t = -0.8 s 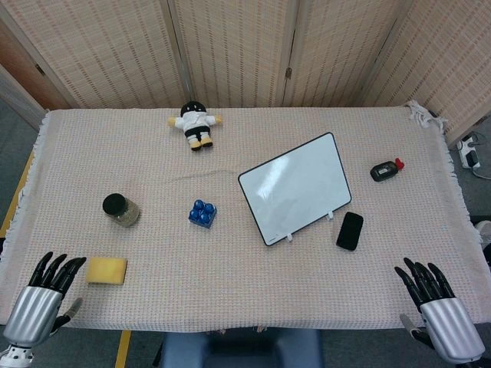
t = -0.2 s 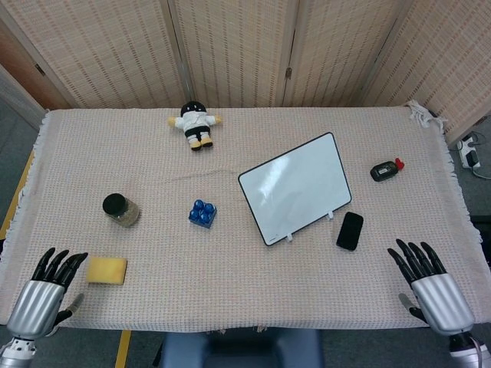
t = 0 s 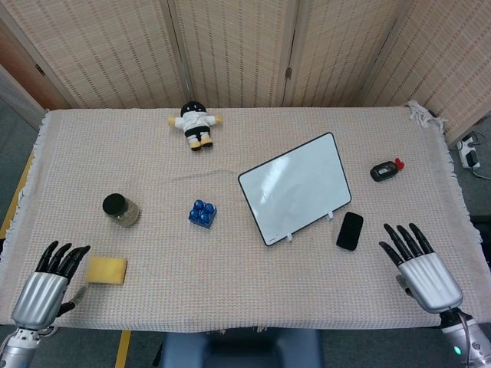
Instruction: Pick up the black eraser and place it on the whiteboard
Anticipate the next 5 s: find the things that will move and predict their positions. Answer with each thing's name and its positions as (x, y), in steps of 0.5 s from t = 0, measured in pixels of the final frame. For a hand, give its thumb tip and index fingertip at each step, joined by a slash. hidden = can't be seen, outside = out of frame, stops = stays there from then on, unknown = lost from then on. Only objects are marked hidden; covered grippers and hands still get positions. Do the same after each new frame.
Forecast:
black eraser: (350, 231) (350, 231) (350, 231) (350, 231) (348, 227) (348, 223) (345, 212) (334, 192) (317, 182) stops
left robot hand: (85, 287)/(89, 247) (85, 278)/(87, 235) (84, 279)/(84, 232) (83, 280)/(81, 229) (80, 278)/(76, 228) (78, 277)/(74, 228) (78, 277)/(75, 228) stops
right robot hand: (397, 277)/(380, 243) (370, 242)/(361, 224) (352, 243)/(346, 227) (338, 243)/(334, 229) (335, 239)/(330, 230) (336, 236)/(331, 228) (333, 226)/(330, 216) (319, 205)/(319, 193) (302, 192)/(303, 180) (306, 196)/(304, 172) (339, 227)/(334, 189)

